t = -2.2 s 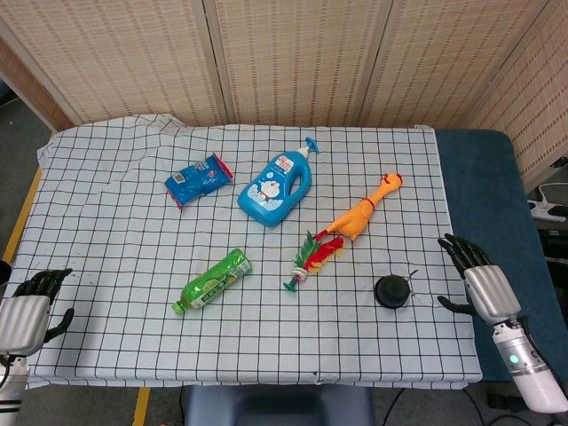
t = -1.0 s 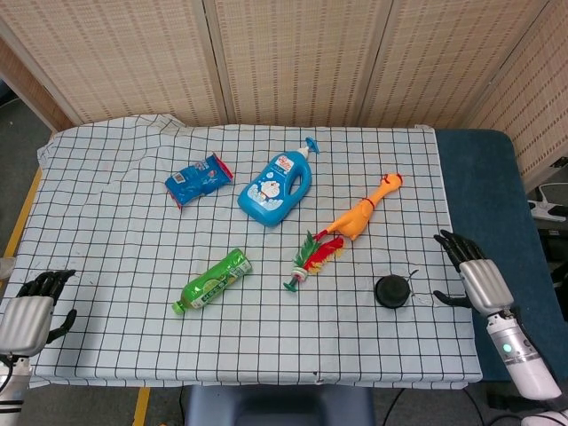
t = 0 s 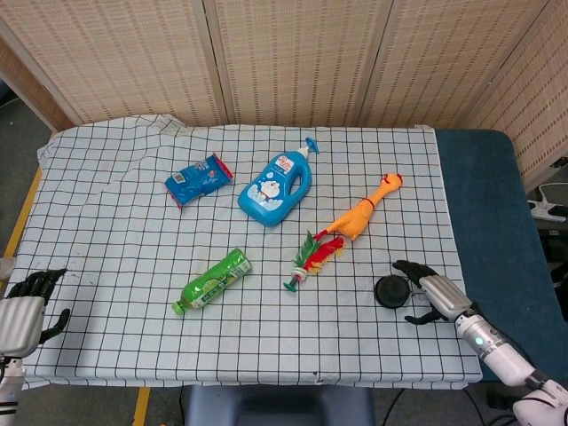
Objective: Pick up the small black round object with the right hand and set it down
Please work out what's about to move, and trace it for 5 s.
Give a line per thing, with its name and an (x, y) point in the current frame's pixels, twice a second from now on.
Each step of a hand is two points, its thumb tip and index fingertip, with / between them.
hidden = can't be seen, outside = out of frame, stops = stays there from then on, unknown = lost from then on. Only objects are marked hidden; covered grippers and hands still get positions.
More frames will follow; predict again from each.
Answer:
black dice cup lid: (392, 291) (392, 291) (392, 291) (394, 291) (396, 286) (390, 270) (407, 262) (421, 259) (400, 263) (408, 263) (394, 264)
black dice cup base with dice: (391, 292) (391, 292) (391, 292) (393, 292) (395, 287) (390, 270) (406, 263) (420, 260) (398, 264) (406, 264) (392, 265)
right robot hand: (406, 318)/(392, 264) (394, 313)/(379, 262) (389, 311)/(373, 263) (390, 310)/(376, 269) (391, 304)/(381, 271) (383, 289)/(376, 255) (400, 280)/(393, 246) (414, 277)/(407, 241) (390, 283)/(387, 243) (399, 283)/(394, 247) (385, 285)/(379, 250)

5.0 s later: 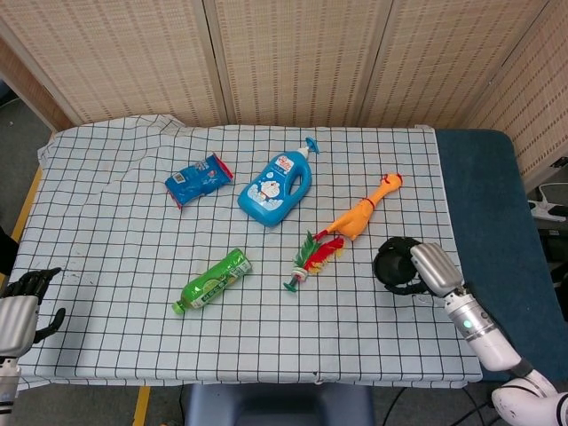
black dice cup lid: (394, 264) (410, 267) (406, 274) (398, 283) (406, 288) (406, 286) (406, 286) (406, 286) (406, 277) (432, 265) (428, 264)
black dice cup base with dice: (392, 265) (410, 268) (406, 275) (398, 284) (404, 289) stops
right robot hand: (385, 285)/(379, 250) (402, 285)/(394, 251) (399, 292)/(390, 258) (393, 301)/(383, 266) (402, 306)/(390, 268) (404, 303)/(387, 256) (406, 302)/(390, 254) (406, 300)/(393, 263) (409, 296)/(399, 260) (432, 281)/(427, 248) (433, 282)/(428, 240)

